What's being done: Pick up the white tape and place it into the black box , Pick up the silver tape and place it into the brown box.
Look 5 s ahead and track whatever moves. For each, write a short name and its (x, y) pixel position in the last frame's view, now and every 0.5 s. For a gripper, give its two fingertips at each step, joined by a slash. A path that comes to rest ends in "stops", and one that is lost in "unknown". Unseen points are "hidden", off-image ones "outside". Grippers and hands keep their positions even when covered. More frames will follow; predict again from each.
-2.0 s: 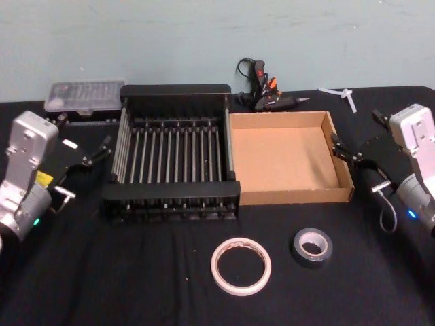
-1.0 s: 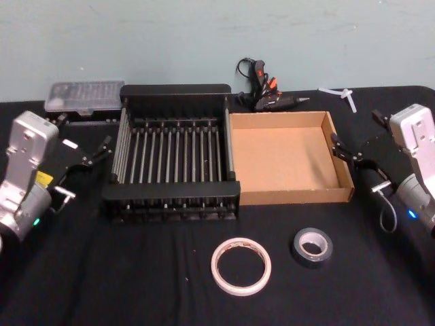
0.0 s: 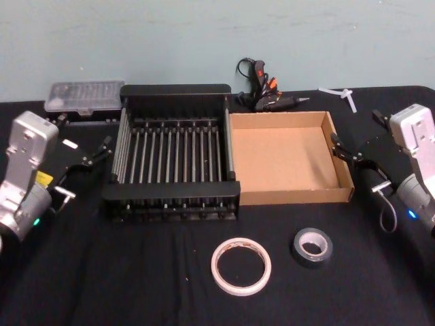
robot's right gripper: (334, 131)/(373, 111) (334, 130)/(373, 111) (331, 136)/(369, 117) (320, 150)/(358, 132) (313, 176)/(349, 157) (308, 206)/(343, 187) (308, 224)/(342, 205) (307, 232)/(341, 213) stops

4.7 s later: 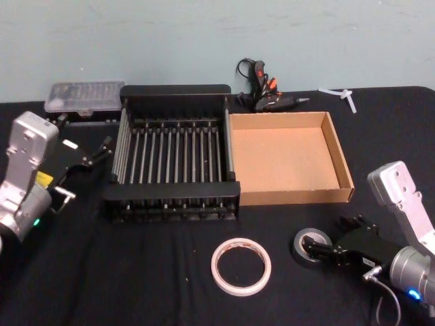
silver tape roll: (312, 248) (312, 248) (313, 246) (314, 243) (313, 233) (312, 198) (307, 156) (299, 134) (292, 136) (290, 146) (296, 153)
robot's right gripper: (306, 235)/(340, 216) (309, 233)/(337, 217) (318, 228)/(329, 222) (322, 227)/(327, 224) (321, 216)/(327, 213) (320, 179)/(326, 176) (319, 136)/(325, 133) (310, 108)/(317, 106) (300, 120)/(306, 118) (298, 132)/(303, 130) (296, 132)/(305, 129)

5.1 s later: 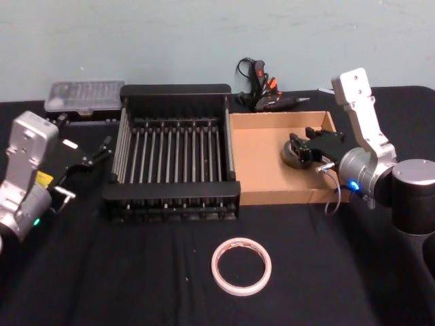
robot's right gripper: (294, 132)/(306, 128) (285, 134)/(314, 125) (283, 135)/(317, 124) (282, 131)/(317, 118) (278, 151)/(310, 131) (274, 201)/(301, 172) (258, 238)/(282, 204) (248, 254)/(270, 218) (242, 259)/(263, 224) (238, 258)/(260, 224) (237, 259)/(260, 225)

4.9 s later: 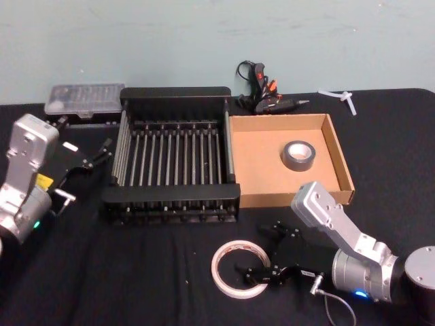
white tape roll: (241, 268) (241, 268) (241, 268) (242, 264) (244, 269) (245, 266) (243, 255) (239, 240) (226, 197) (210, 157) (194, 140)
robot's right gripper: (237, 259)/(260, 225) (238, 260)/(260, 226) (238, 259)/(260, 226) (242, 251)/(255, 233) (249, 245)/(252, 240) (250, 241)/(253, 237) (247, 228)/(250, 223) (243, 208)/(245, 204) (231, 164)/(234, 160) (221, 127)/(225, 124) (207, 114)/(211, 111)

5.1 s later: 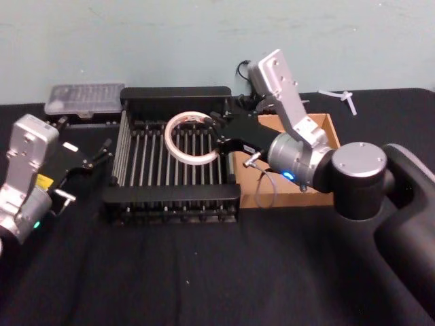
white tape roll: (192, 138) (189, 140) (188, 144) (193, 154) (200, 165) stops
robot's right gripper: (206, 113)/(210, 110) (203, 118)/(206, 115) (202, 123)/(206, 121) (198, 125)/(207, 119) (189, 129)/(214, 113) (187, 129)/(219, 109) (216, 95)/(252, 77) (275, 95)/(313, 80) (301, 130)/(338, 116) (302, 136)/(339, 123) (302, 136)/(339, 123)

